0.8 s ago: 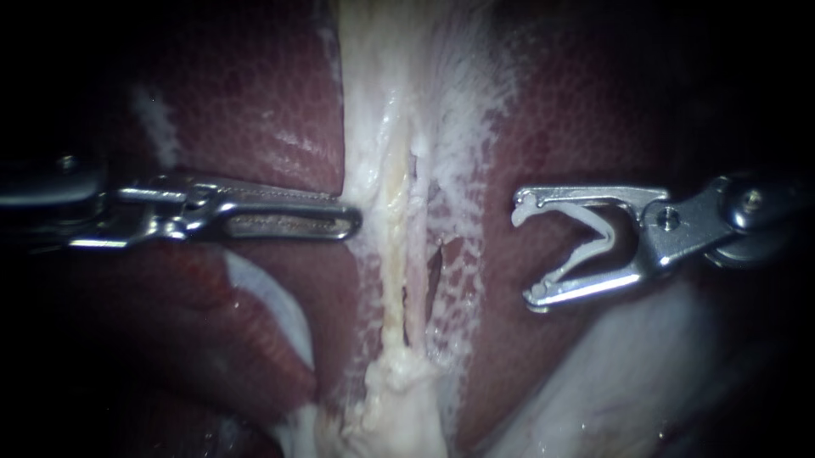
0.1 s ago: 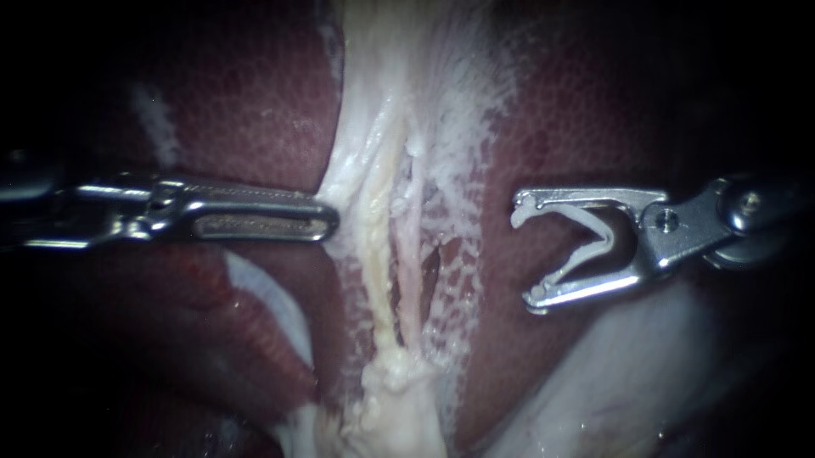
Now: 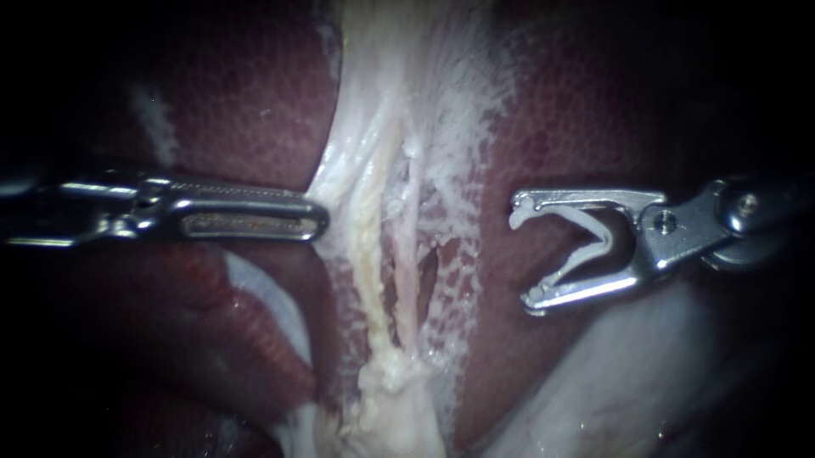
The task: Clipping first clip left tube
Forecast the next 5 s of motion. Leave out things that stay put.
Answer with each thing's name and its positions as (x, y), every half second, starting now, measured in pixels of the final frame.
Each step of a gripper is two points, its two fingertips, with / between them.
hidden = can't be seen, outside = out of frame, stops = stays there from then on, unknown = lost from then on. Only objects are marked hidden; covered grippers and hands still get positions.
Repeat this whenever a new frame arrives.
white surgical clip: (562, 251) (518, 287) (471, 319) (423, 330) (408, 343) (392, 356) (376, 366) (361, 363) (357, 365) (358, 362) (364, 356)
yellowish tube: (369, 246) (363, 246) (358, 247) (357, 247) (355, 249) (353, 251) (350, 252) (348, 252) (357, 249) stops
right gripper: (513, 200)/(525, 309) (471, 241)/(484, 344) (427, 278)/(441, 374) (383, 294)/(394, 383) (367, 310)/(378, 395) (351, 325)/(363, 407) (335, 337)/(347, 415) (319, 337)/(333, 410) (316, 337)/(332, 408) (318, 341)/(331, 400) (327, 358)/(332, 373)

